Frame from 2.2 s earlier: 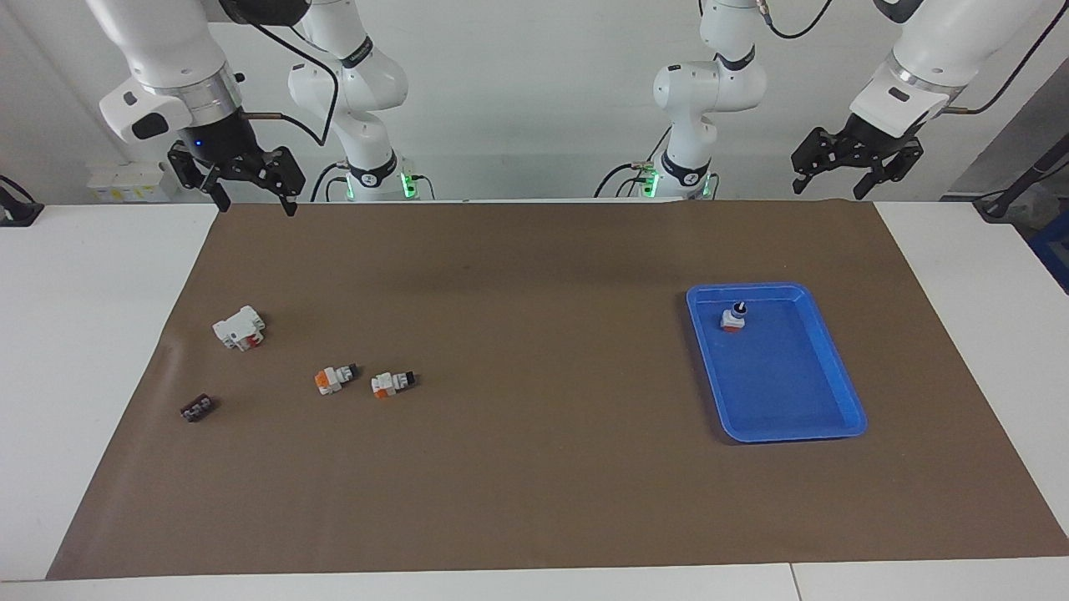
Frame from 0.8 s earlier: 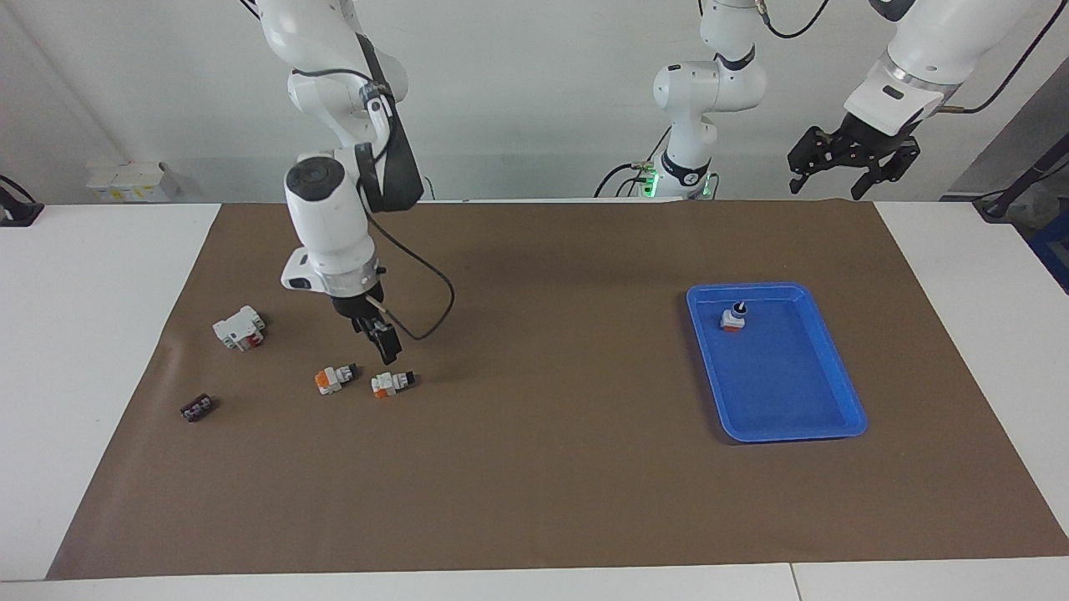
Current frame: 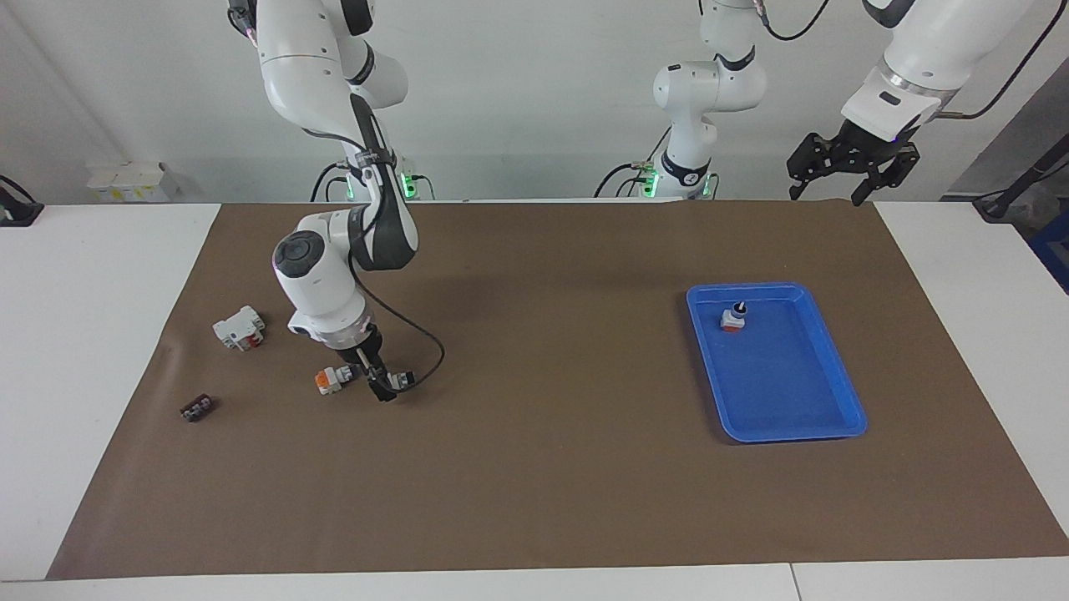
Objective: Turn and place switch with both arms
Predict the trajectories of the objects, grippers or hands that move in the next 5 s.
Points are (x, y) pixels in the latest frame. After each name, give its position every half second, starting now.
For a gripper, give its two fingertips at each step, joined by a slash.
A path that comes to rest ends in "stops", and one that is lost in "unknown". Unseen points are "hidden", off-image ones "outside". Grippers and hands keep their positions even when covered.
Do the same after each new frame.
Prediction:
white and orange switch with black knob: (393, 382) (406, 370) (464, 328) (551, 268) (609, 232) (634, 218) stops
robot's left gripper: (799, 194)/(857, 198) (798, 194)/(856, 199) (784, 193)/(841, 200) (734, 182)/(780, 195) (673, 184)/(700, 188) (655, 195)/(670, 191) (661, 201)/(669, 199) (665, 202)/(669, 202) (663, 198)/(667, 197) stops
robot's right gripper: (377, 365)/(391, 399) (392, 375)/(397, 388) (452, 334)/(457, 347) (552, 268)/(558, 282) (607, 230)/(612, 245) (640, 217)/(645, 232) stops

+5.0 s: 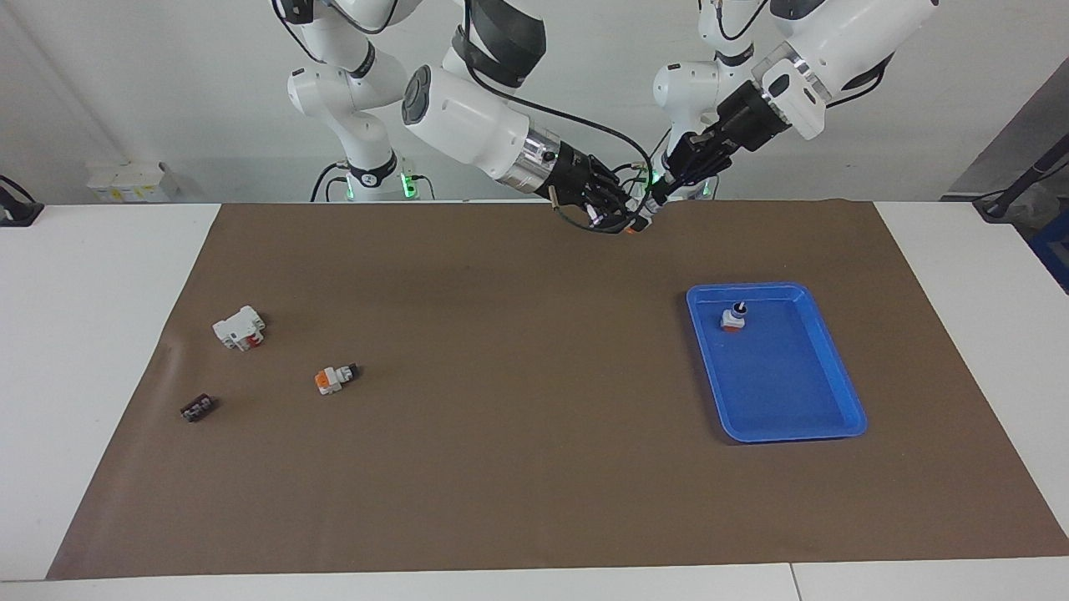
white and orange switch with black knob: (636, 215) (638, 214) (643, 212) (646, 210) (648, 209) (651, 209) (667, 213) (708, 230) (731, 263) (744, 320) (745, 345)
robot's left gripper: (659, 192)/(662, 193) (659, 192)/(664, 195) (663, 191)/(668, 195) (670, 190)/(673, 195) (670, 187)/(673, 192) (677, 189)/(680, 194) (689, 193)/(692, 198) (729, 207)/(733, 211) (752, 235)/(756, 239) (767, 308)/(770, 312) (768, 332)/(771, 337)
robot's right gripper: (640, 211)/(644, 226) (640, 211)/(644, 225) (641, 209)/(646, 223) (645, 205)/(649, 220) (644, 203)/(649, 217) (638, 194)/(646, 218) (601, 206)/(620, 236) (493, 269)/(528, 288) (320, 264)/(373, 273) (215, 190)/(274, 199) (232, 195)/(290, 203)

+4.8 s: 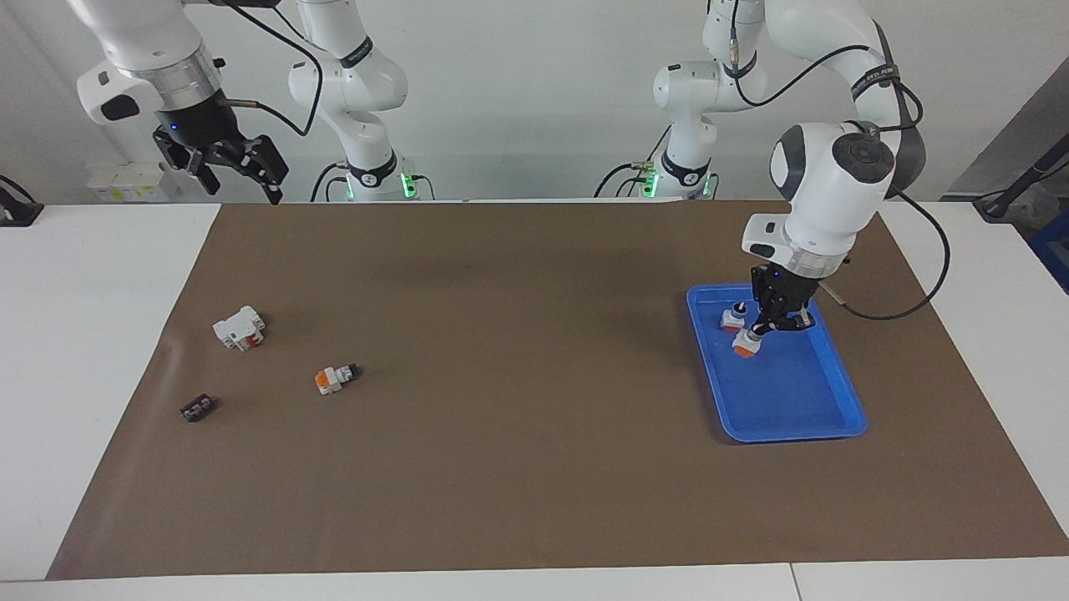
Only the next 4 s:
robot's left gripper: (766, 325)/(769, 329) (759, 335)/(762, 340) (747, 325)/(764, 342) (729, 309)/(775, 328) (748, 286)/(802, 297) (800, 236)/(860, 243) (822, 212)/(882, 217) (821, 190)/(879, 193) unknown

